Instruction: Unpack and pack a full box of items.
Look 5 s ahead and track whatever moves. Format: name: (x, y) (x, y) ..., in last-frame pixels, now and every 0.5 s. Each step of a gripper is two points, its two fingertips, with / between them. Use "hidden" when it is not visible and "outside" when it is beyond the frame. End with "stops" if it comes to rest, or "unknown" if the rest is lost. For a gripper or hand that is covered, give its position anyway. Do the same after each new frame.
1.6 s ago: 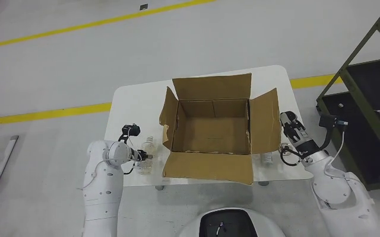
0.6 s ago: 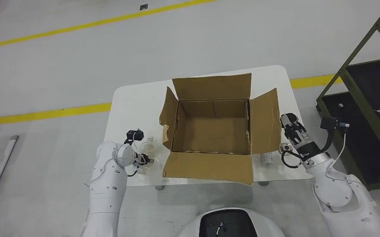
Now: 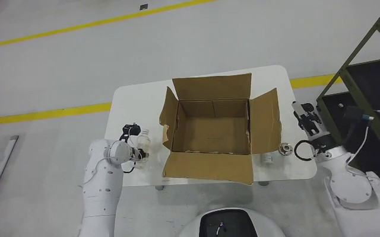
brown cardboard box: (216, 129) (213, 129) (211, 129) (209, 129) (207, 130) (206, 131) (204, 131) (204, 132) (203, 133) stops
clear plastic water bottle: (142, 149) (142, 136) (142, 123) (145, 116) (152, 119) (158, 122) (171, 122) (181, 122) (188, 125) (191, 131) (189, 137)
robot's left gripper: (134, 154)/(148, 155) (129, 138)/(143, 139) (130, 132)/(144, 131) (141, 116)/(154, 116) (162, 120)/(173, 122) (167, 133)/(178, 131) (170, 128)/(179, 125) (180, 130)/(189, 127) (186, 132)/(196, 129) (184, 141)/(198, 137) (183, 146)/(197, 144)
robot's right gripper: (293, 103)/(300, 107) (271, 111)/(284, 115) (270, 117)/(270, 117) (261, 115)/(261, 115) (257, 116)/(258, 116) (261, 117)/(261, 117) (260, 119)/(260, 119) (261, 120)/(261, 120) (258, 121)/(258, 121) stops

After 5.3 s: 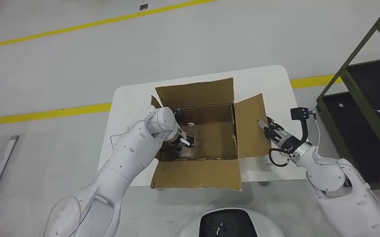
robot's left gripper: (182, 149)/(196, 147) (176, 149)/(198, 147) (173, 134)/(203, 134) (143, 128)/(174, 122) (134, 125)/(165, 116) (130, 123)/(160, 112) stops
robot's right gripper: (258, 121)/(258, 121) (257, 120)/(257, 120) (259, 118)/(260, 118) (260, 116)/(261, 116) (259, 114)/(278, 111) (282, 134)/(314, 118) (296, 129)/(296, 129) (299, 130)/(299, 130) (290, 140)/(291, 139) (279, 151)/(308, 132) (281, 153)/(306, 135)

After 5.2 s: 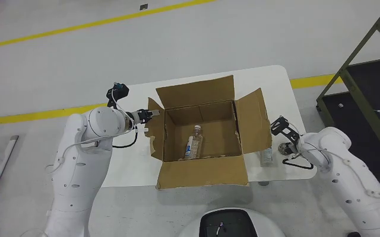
round metal flange: (285, 149) (285, 149) (284, 150) (282, 150) (281, 150) (283, 148) (284, 146) (281, 116) (242, 123) (237, 127) (196, 131)
robot's left gripper: (130, 123)/(160, 112) (130, 123)/(160, 112) (130, 123)/(160, 112) (130, 123)/(160, 112) (130, 123)/(160, 112) (130, 123)/(160, 112) (130, 123)/(160, 112) (116, 116)/(145, 101) (110, 118)/(139, 101) stops
robot's right gripper: (283, 149)/(298, 138) (283, 148)/(292, 142) (282, 151)/(293, 142) (279, 150)/(292, 141) (275, 154)/(287, 145) (276, 154)/(285, 146) (283, 145)/(287, 143) (282, 114)/(284, 113) (244, 122)/(245, 120) (238, 126)/(240, 124) (196, 130)/(199, 128)

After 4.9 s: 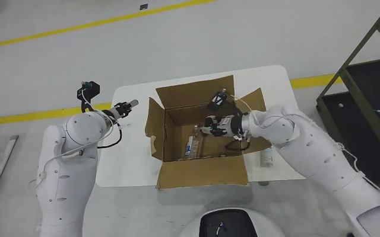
clear plastic water bottle: (194, 143) (194, 143) (194, 143) (197, 143) (202, 142) stops
round metal flange: (201, 130) (184, 136) (179, 143) (181, 146) (185, 148) (188, 150) stops
robot's right gripper: (203, 129)/(205, 126) (182, 133)/(184, 130) (180, 142)/(182, 140) (179, 146)/(183, 141) (175, 141)/(182, 133) (193, 89)/(193, 89) (255, 90)/(255, 90) (294, 125)/(294, 125) (285, 136)/(286, 136) (267, 148)/(282, 147) (261, 152)/(278, 150)

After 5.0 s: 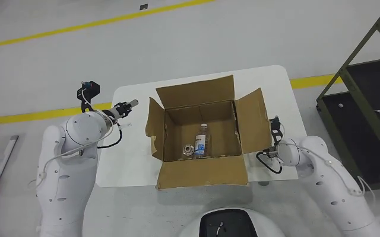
clear plastic water bottle: (202, 142) (202, 142) (202, 142) (202, 142) (202, 142) (202, 142) (201, 142) (200, 142) (197, 142) stops
small white spray bottle: (267, 152) (267, 152) (270, 144) (282, 105) (253, 114) (226, 123) (210, 134) (211, 140) (209, 142) (208, 144) (207, 144)
robot's right gripper: (261, 152)/(278, 150) (259, 155)/(274, 153) (265, 148)/(274, 147) (275, 111)/(280, 112) (231, 125)/(235, 125) (219, 129)/(224, 129) (207, 138)/(215, 138) (205, 144)/(214, 144) (196, 144)/(209, 143) (191, 134)/(212, 136) (254, 95)/(254, 95)

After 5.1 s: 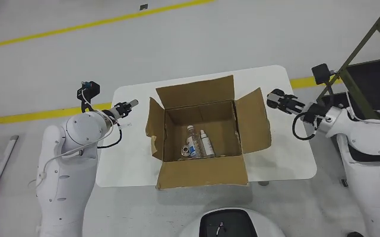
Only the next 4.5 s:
brown cardboard box: (205, 132) (205, 132) (204, 132) (199, 132) (199, 132) (199, 132) (201, 132) (201, 132) (201, 136) (202, 141)
robot's left gripper: (110, 118)/(139, 101) (110, 118)/(139, 101) (110, 118)/(139, 101) (110, 118)/(139, 101) (110, 118)/(139, 101) (116, 112)/(137, 109) (154, 121)/(154, 121) (174, 123)/(174, 124) (172, 126)/(172, 126) (147, 120)/(171, 128)
robot's right gripper: (266, 96)/(266, 96) (273, 100)/(273, 100) (270, 111)/(270, 111) (228, 122)/(228, 122) (221, 127)/(221, 127) (235, 109)/(235, 108) (249, 97)/(249, 97) (240, 68)/(241, 68) (222, 73)/(223, 73) (221, 87)/(221, 87)

